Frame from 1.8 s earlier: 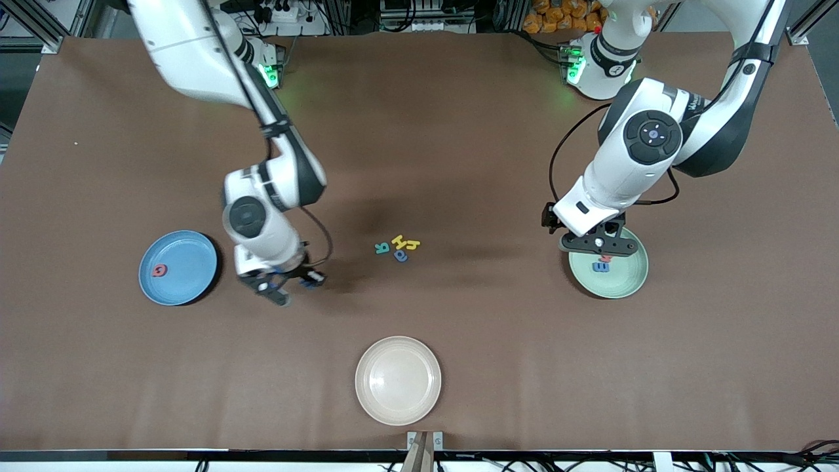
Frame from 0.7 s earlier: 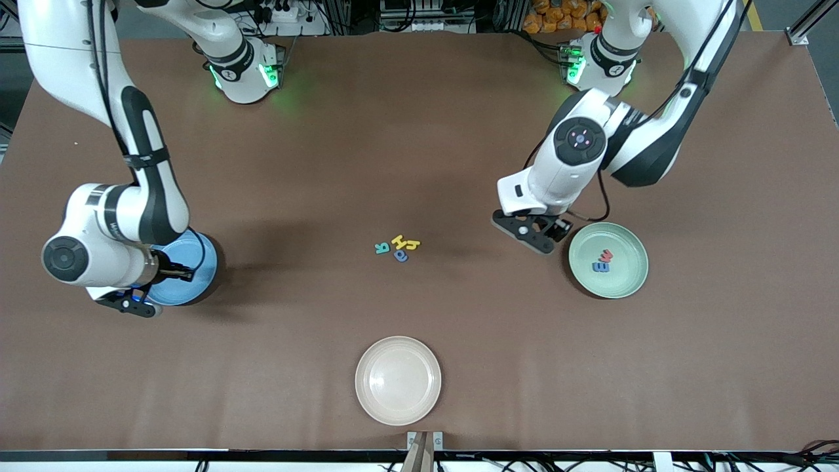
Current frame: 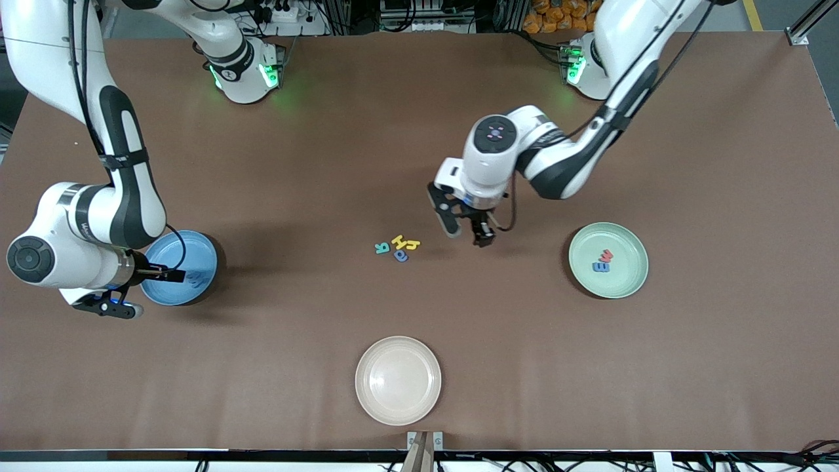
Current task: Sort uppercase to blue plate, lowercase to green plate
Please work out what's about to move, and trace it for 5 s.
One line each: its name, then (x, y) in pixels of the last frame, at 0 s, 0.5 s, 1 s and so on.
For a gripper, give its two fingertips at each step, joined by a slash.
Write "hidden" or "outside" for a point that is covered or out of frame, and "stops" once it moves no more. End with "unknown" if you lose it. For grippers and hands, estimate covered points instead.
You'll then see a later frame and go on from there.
robot's left gripper: (466, 219)/(479, 243) (443, 220)/(451, 245) (429, 231)/(435, 256) (418, 230)/(423, 255) (413, 231)/(419, 255) (406, 227)/(411, 251) (407, 231)/(412, 254) (407, 233)/(411, 254) (406, 236)/(409, 251) stops

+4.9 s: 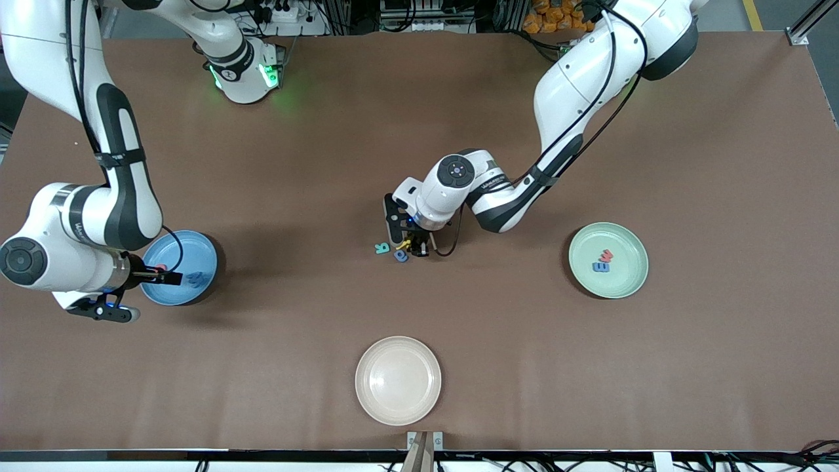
yellow lowercase letter: (408, 244) (414, 247) (421, 250) hidden hidden hidden (606, 260) (610, 259) (616, 264) stops
robot's left gripper: (407, 241)/(409, 250) (412, 250)/(414, 259) (420, 248)/(423, 257) (449, 256)/(453, 265) (511, 255)/(515, 265) (577, 255)/(581, 265) (603, 253)/(607, 263) (611, 251)/(617, 264) (612, 253)/(621, 268) (604, 252)/(618, 266) (608, 251)/(626, 265)
robot's right gripper: (141, 272)/(178, 278) (140, 271)/(176, 278) (140, 272)/(177, 278) (152, 274)/(188, 280) (184, 278)/(219, 282) (262, 274)/(299, 273) (340, 256)/(377, 249) (377, 255)/(410, 246) (385, 253)/(418, 246) (393, 250)/(426, 244) (391, 249)/(423, 243)

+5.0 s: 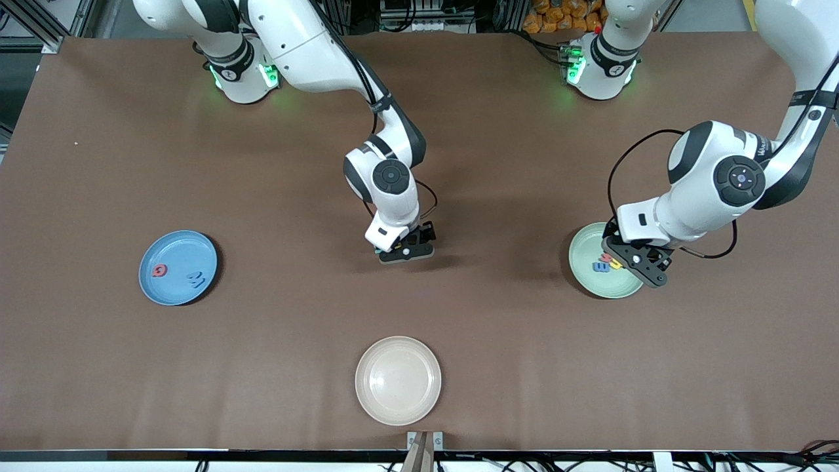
yellow letter H: hidden hidden hidden hidden hidden (354, 257) hidden hidden hidden (184, 257) (184, 257)
robot's left gripper: (607, 251)/(625, 265) (591, 244)/(613, 256) (575, 241)/(608, 253) (592, 246)/(636, 255) (602, 246)/(647, 255) (557, 236)/(601, 245) (495, 239)/(535, 247) (452, 236)/(490, 242) (438, 244)/(475, 250) (419, 243)/(455, 246) (410, 250)/(445, 253)
robot's right gripper: (391, 249)/(423, 243) (391, 247)/(423, 242) (391, 246)/(423, 240) (400, 244)/(412, 241) (388, 254)/(401, 252) (334, 254)/(348, 254) (238, 253)/(252, 254) (153, 247)/(169, 248) (149, 245)/(188, 244) (134, 246)/(172, 248) (148, 245)/(182, 251)

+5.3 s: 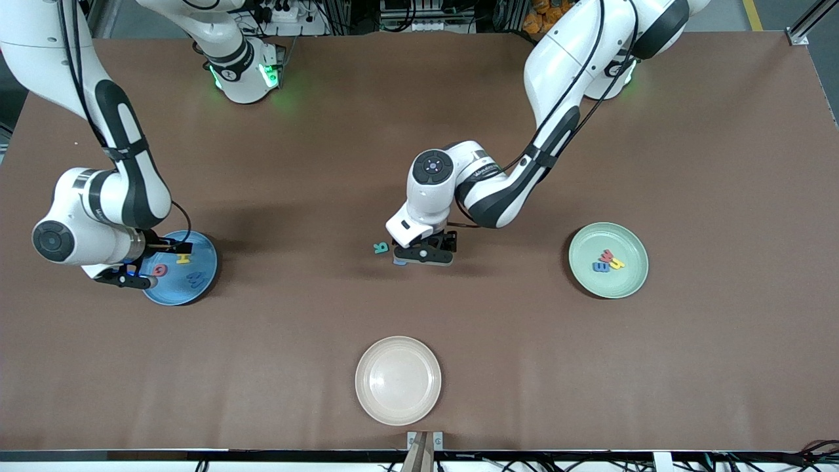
robot's left gripper: (405, 251)/(440, 254) (396, 256)/(431, 260) (387, 256)/(421, 260) (385, 255)/(418, 259) (386, 257)/(419, 262) (387, 258)/(419, 262) (389, 259)/(419, 263) (391, 260)/(418, 264) stops
robot's right gripper: (155, 241)/(189, 246) (154, 238)/(186, 242) (163, 227)/(194, 231) stops

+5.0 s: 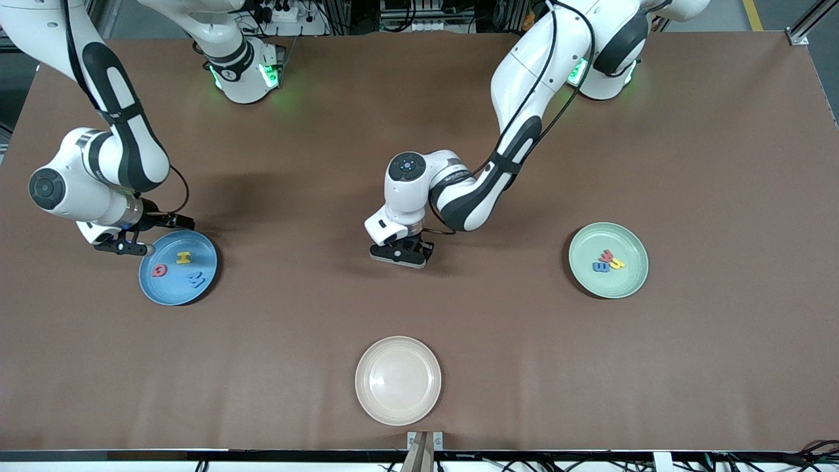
robot's left gripper: (394, 261)/(411, 265) (398, 262)/(411, 265) (418, 265)/(431, 268) (458, 271)/(472, 274) (527, 265)/(542, 269) (586, 260)/(600, 266) (614, 261)/(628, 267) (610, 258)/(634, 267) (624, 251)/(663, 259) (657, 239)/(703, 244) (708, 225)/(762, 227)
robot's right gripper: (160, 222)/(191, 226) (160, 223)/(191, 226) (168, 222)/(200, 225) (193, 221)/(225, 227) (246, 219)/(278, 230) (297, 221)/(330, 230) (320, 231)/(350, 248) (329, 233)/(352, 258) (354, 236)/(371, 264) (370, 232)/(384, 261) (373, 233)/(385, 263)

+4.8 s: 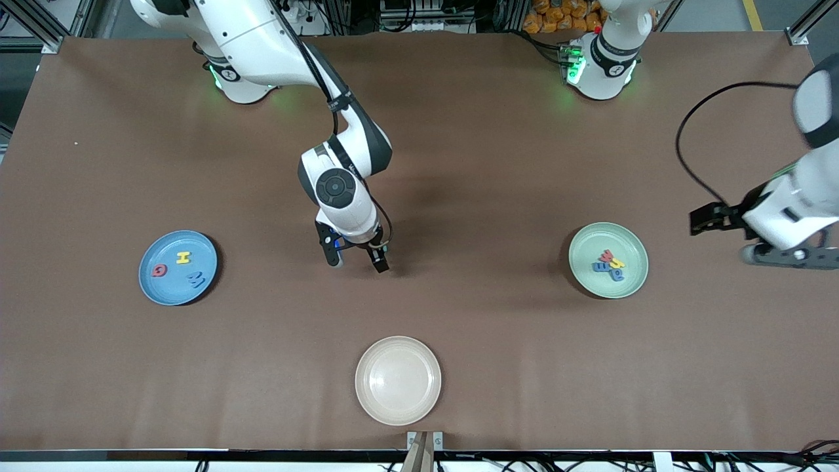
teal letter R: hidden hidden hidden hidden hidden hidden hidden hidden hidden (230, 243) (194, 252)
robot's left gripper: (694, 232)/(745, 235) (721, 219)/(777, 221) (725, 223)/(780, 217) (724, 225)/(779, 218) (727, 226)/(781, 218) (721, 226)/(775, 218) (717, 226)/(771, 218) (715, 225)/(770, 218) (708, 225)/(763, 218) (710, 225)/(765, 218) (713, 223)/(769, 220)
robot's right gripper: (372, 233)/(383, 263) (377, 232)/(389, 261) (377, 232)/(388, 261) (376, 232)/(387, 261) (374, 238)/(384, 262) (377, 246)/(381, 255) (367, 249)/(371, 257) (336, 249)/(341, 257) (291, 245)/(299, 252) (222, 243)/(232, 248) (183, 240)/(195, 245)

